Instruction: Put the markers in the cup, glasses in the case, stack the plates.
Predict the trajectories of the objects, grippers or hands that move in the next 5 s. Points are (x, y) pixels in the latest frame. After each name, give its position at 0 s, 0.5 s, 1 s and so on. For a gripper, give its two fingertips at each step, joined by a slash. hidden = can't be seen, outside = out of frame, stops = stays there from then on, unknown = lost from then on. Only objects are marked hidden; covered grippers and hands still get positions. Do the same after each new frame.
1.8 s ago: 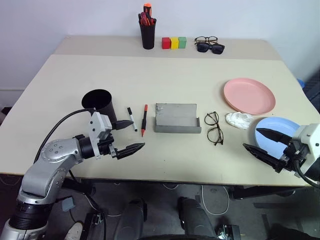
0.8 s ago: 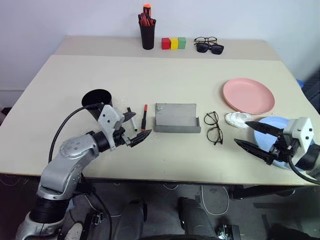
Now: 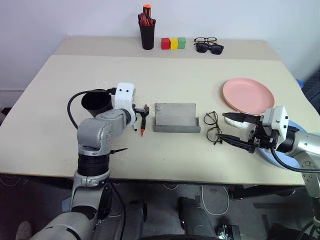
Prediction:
red and black marker: (144, 121) (144, 120) (143, 119) (115, 83) (89, 62) (84, 74) (93, 88) hidden (102, 104) stops
white marker with black cap: (132, 119) hidden hidden hidden (123, 121) (123, 121) (123, 121) (123, 121) hidden hidden hidden
left gripper: (123, 119)/(143, 120) (126, 121)/(142, 122) (130, 124)/(142, 125) (110, 86)/(116, 87) (87, 64)/(91, 64) (82, 75)/(86, 75) (84, 74)/(97, 73) (96, 67)/(121, 68) (110, 89)/(132, 88) (116, 106)/(137, 103) (114, 114)/(136, 109)
right gripper: (222, 115)/(215, 134) (223, 114)/(216, 133) (225, 113)/(217, 132) (224, 107)/(215, 127) (218, 101)/(211, 121) (208, 97)/(202, 118) (204, 97)/(199, 119) (207, 96)/(201, 117) (211, 96)/(204, 117) (213, 96)/(206, 116) (214, 96)/(206, 115)

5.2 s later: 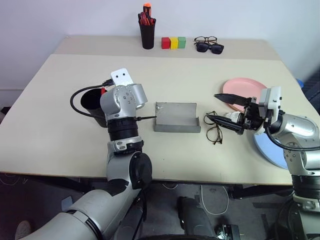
left gripper: (114, 117)/(135, 112) (113, 121)/(135, 116) (113, 124)/(134, 118) (114, 125)/(134, 120) (118, 124)/(136, 119) (118, 124)/(137, 123) (113, 126)/(132, 125) (115, 127)/(132, 125) (117, 128)/(130, 126) (120, 126)/(125, 126) (132, 106)/(136, 106)
right gripper: (214, 95)/(206, 115) (215, 95)/(207, 115) (215, 95)/(207, 114) (215, 94)/(207, 114) (215, 94)/(206, 113) (216, 95)/(207, 113) (217, 94)/(208, 113) (218, 94)/(209, 113) (218, 94)/(210, 113) stops

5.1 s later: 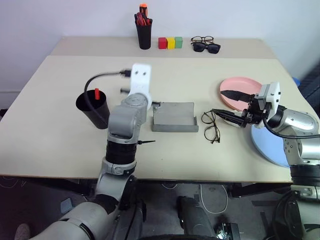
white marker with black cap: hidden (98, 50) (82, 73) (91, 87) (101, 102) (102, 109) stops
gray glasses case: (174, 118) (177, 119) (177, 119) (177, 119) (177, 119) (177, 119) (178, 119) (186, 120) (191, 125) (183, 128) (183, 128)
left gripper: (135, 101)/(139, 101) (97, 54)/(102, 54) (82, 76)/(86, 75) (88, 81)/(100, 82) (96, 84)/(118, 88) (161, 100)/(171, 116) (169, 121)/(169, 135) (175, 131)/(176, 135) (182, 134)/(183, 141) (177, 134)/(179, 151) (181, 111)/(185, 133)
right gripper: (220, 92)/(211, 110) (219, 89)/(214, 108) (209, 93)/(207, 115) (210, 94)/(208, 115) (212, 94)/(209, 115) (228, 117)/(222, 133) (246, 135)/(234, 148) (258, 146)/(246, 162) (273, 149)/(262, 167) (271, 149)/(260, 164) (240, 127)/(232, 138)

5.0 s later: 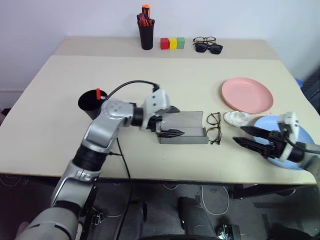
thin-framed round glasses: (215, 128) (215, 128) (214, 128) (209, 123) (214, 110) (181, 106) (180, 118) (182, 126) (186, 131) stops
left gripper: (181, 111)/(185, 133) (153, 122)/(154, 149) (156, 125)/(158, 151) (160, 128)/(161, 156) (161, 127)/(162, 154) (149, 133)/(149, 160) (146, 130)/(147, 157) (146, 126)/(148, 152) (156, 109)/(161, 129) (177, 90)/(177, 92) (176, 100)/(176, 102)
right gripper: (240, 127)/(232, 138) (222, 127)/(215, 134) (218, 125)/(212, 132) (210, 124)/(210, 126) (215, 113)/(215, 115) (185, 109)/(185, 112) (187, 113)/(187, 122) (193, 113)/(192, 129) (220, 120)/(215, 142) (258, 139)/(246, 161) (245, 129)/(235, 154)

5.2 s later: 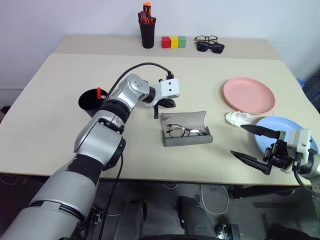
gray glasses case: (186, 130) (186, 132) (186, 134) (186, 136) stops
blue plate: (286, 143) (286, 143) (286, 143) (285, 142) (285, 138) (278, 121) (274, 111) stops
left gripper: (175, 104)/(175, 106) (183, 113)/(182, 119) (191, 121)/(190, 132) (199, 128)/(196, 143) (201, 125)/(200, 142) (202, 120)/(202, 137) (197, 119)/(200, 136) (196, 121)/(200, 137) (198, 120)/(201, 136) (194, 118)/(198, 134) (194, 117)/(198, 133)
right gripper: (240, 125)/(230, 151) (247, 131)/(235, 151) (258, 136)/(242, 151) (266, 142)/(250, 152) (265, 142)/(256, 146) (255, 111)/(251, 115) (245, 91)/(237, 100) (258, 100)/(242, 113) (270, 110)/(251, 123) (263, 114)/(253, 121) (261, 115)/(254, 118)

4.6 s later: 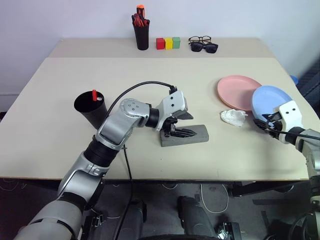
blue plate: (276, 110) (276, 110) (262, 88) (242, 91) (246, 93) (242, 91) (242, 91) (242, 91) (243, 92) (246, 92) (243, 92)
crumpled white tissue: (234, 118) (234, 118) (234, 118) (235, 118) (237, 119) (232, 115) (234, 107) (237, 91) (231, 92) (234, 95) (230, 95)
left gripper: (194, 118)/(197, 134) (194, 117)/(198, 133) (195, 117)/(199, 133) (192, 118)/(196, 134) (188, 122)/(193, 138) (188, 121)/(192, 136) (186, 119)/(191, 134) (185, 118)/(190, 132) (180, 116)/(186, 131) (164, 111)/(174, 122) (137, 109)/(150, 116)
right gripper: (262, 115)/(253, 120) (261, 115)/(255, 117) (249, 96)/(244, 100) (233, 92)/(228, 100) (252, 94)/(238, 105) (249, 115)/(237, 123) (243, 109)/(235, 113) (239, 94)/(233, 97) (246, 83)/(230, 88) (269, 89)/(250, 97) (286, 116)/(265, 121)

